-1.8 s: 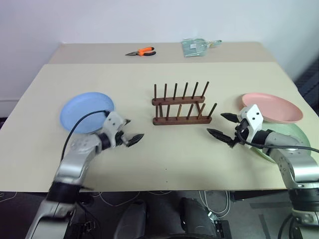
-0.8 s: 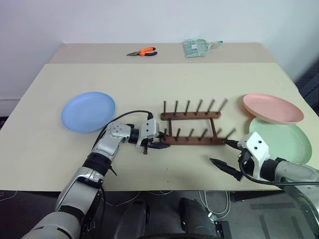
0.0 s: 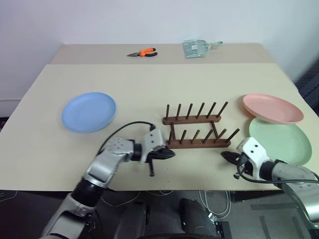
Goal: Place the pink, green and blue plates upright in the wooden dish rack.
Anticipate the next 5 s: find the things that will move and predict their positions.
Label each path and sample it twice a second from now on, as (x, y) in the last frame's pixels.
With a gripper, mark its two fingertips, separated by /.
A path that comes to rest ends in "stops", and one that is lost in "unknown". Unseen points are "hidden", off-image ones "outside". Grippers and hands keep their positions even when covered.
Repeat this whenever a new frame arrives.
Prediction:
wooden dish rack: (197, 128) (193, 117) (192, 109) stops
pink plate: (273, 109) (271, 108) (272, 108) (266, 82) (246, 48) (237, 65) (228, 82) (225, 92) stops
green plate: (281, 141) (278, 140) (279, 140) (278, 139) (280, 140) (280, 139) (280, 138) (283, 133) (273, 31) (200, 59) (199, 82)
left gripper: (175, 155)/(174, 152) (174, 141)/(173, 140) (176, 135)/(175, 133) (181, 135)/(179, 133) (177, 133)/(176, 131) (180, 135)/(178, 133) (182, 136)/(181, 134) (182, 137)/(181, 135) (176, 135)/(174, 133) (168, 135)/(166, 133) (165, 131)/(161, 124)
right gripper: (221, 154)/(222, 152) (226, 138)/(229, 137) (259, 123)/(260, 120) (270, 98)/(271, 93) (244, 69)/(247, 66) (250, 98)/(253, 94) (256, 128)/(260, 123) (267, 142)/(268, 138) (268, 28)/(273, 27) (203, 51)/(207, 49) (213, 43)/(228, 39)

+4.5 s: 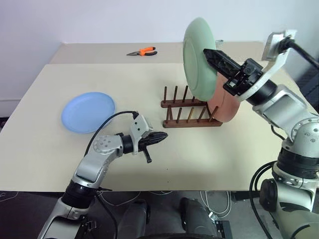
green plate: (200, 59) (199, 82) (200, 92) (200, 92) (198, 92) stops
blue plate: (88, 113) (87, 113) (87, 112) (88, 112) (112, 93) (137, 74) (148, 47) (158, 45) (168, 71) (170, 88) (171, 92)
left gripper: (168, 135)/(166, 133) (165, 131)/(161, 124) (124, 127)/(121, 119) (76, 124)/(75, 121) (94, 97)/(93, 93) (112, 69)/(111, 66) (106, 81)/(94, 78) (115, 108)/(99, 104) (143, 128)/(130, 120) (152, 134)/(141, 124) (143, 134)/(132, 125)
right gripper: (203, 51)/(207, 49) (213, 43)/(228, 39) (189, 72)/(204, 56) (153, 116)/(161, 84) (149, 110)/(155, 94) (146, 104)/(148, 104) (147, 72)/(151, 71) (155, 60)/(159, 57) (164, 72)/(168, 71) (181, 74)/(191, 66) (224, 92)/(234, 82)

